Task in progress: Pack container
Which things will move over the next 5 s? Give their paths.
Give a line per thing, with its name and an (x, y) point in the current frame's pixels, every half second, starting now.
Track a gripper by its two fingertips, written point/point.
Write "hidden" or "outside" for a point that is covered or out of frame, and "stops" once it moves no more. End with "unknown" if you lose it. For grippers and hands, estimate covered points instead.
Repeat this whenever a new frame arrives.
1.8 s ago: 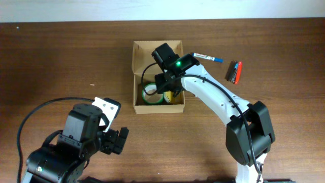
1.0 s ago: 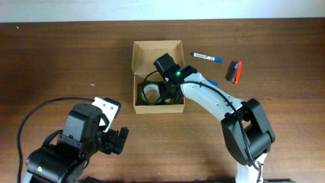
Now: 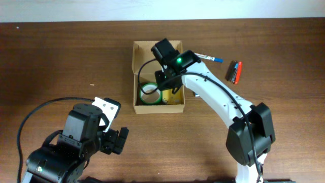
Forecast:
robot's right gripper: (166, 84)/(166, 83) (164, 86)/(164, 86) (165, 86)/(165, 86) (193, 71)/(193, 71) (235, 60)/(235, 60) (230, 61)/(252, 66) (227, 63)/(248, 68) (226, 68)/(244, 72) (227, 70)/(240, 74) (230, 71)/(237, 73) (230, 73)/(234, 74)

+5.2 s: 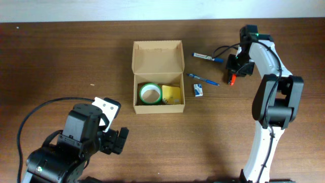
red and black stapler: (233, 74) (236, 56) (202, 70) (167, 83) (164, 100) (164, 101) hidden hidden hidden hidden hidden
robot's right gripper: (230, 74)/(234, 75) (231, 54)/(236, 56) (181, 52)/(186, 51) (157, 82)/(159, 79) (159, 103)/(160, 99) (159, 104)/(160, 101) (159, 107)/(161, 98) (159, 107)/(162, 97) (164, 73)/(170, 63) (198, 57)/(209, 53) (199, 69)/(210, 67)

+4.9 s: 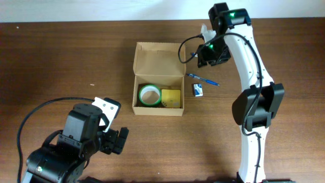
robot's right gripper: (199, 66)/(210, 65) (198, 73)/(209, 72) (183, 78)/(194, 77) (199, 82)/(211, 81) (207, 77)/(220, 76) (200, 87)/(211, 85) (195, 90)/(205, 88) (192, 90)/(203, 87) (193, 90)/(203, 88) (194, 90)/(203, 88) (196, 91)/(202, 90)

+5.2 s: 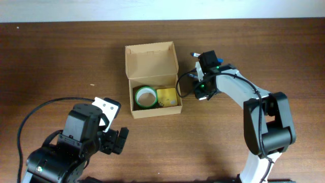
small blue and white staple box: (202, 94) (201, 68) hidden hidden (149, 93) (148, 98) stops
robot's right gripper: (198, 93)/(203, 92) (198, 66)/(204, 65) (161, 70)/(167, 68) (143, 85)/(148, 82) (145, 92)/(150, 89) (143, 95)/(152, 90) (144, 96)/(153, 91) (177, 47)/(190, 43) (215, 32)/(228, 28) (206, 47)/(218, 39) (198, 55)/(209, 45)

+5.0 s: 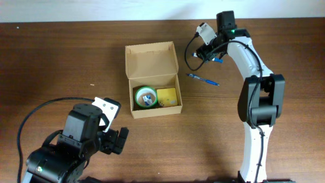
white marker with blue cap: (207, 57) (207, 57) (207, 59) (207, 60) (201, 59) (182, 66) (163, 74) (158, 84) stops
robot's right gripper: (198, 55)/(209, 46) (197, 59)/(205, 51) (199, 58)/(201, 56) (200, 59)/(201, 59) (206, 36)/(206, 36) (173, 47)/(174, 47) (153, 72)/(153, 72) (148, 85)/(148, 85) (146, 84)/(146, 81) (147, 87)/(147, 79) (153, 77)/(153, 67)

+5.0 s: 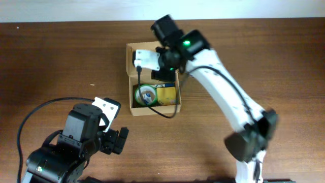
blue ballpoint pen: hidden (203, 79) (203, 79) (203, 79) (203, 79) (203, 79) (203, 79) (203, 80) (204, 81) (205, 78) (206, 72)
robot's right gripper: (153, 77)/(153, 67) (198, 52)/(202, 43) (207, 63)/(212, 56) (203, 76)/(207, 70) (200, 82)/(204, 76) (197, 81)/(200, 76) (195, 81)/(198, 76) (196, 80)/(199, 75) (197, 77)/(198, 77) (199, 80)/(199, 79) (199, 56)/(200, 56)

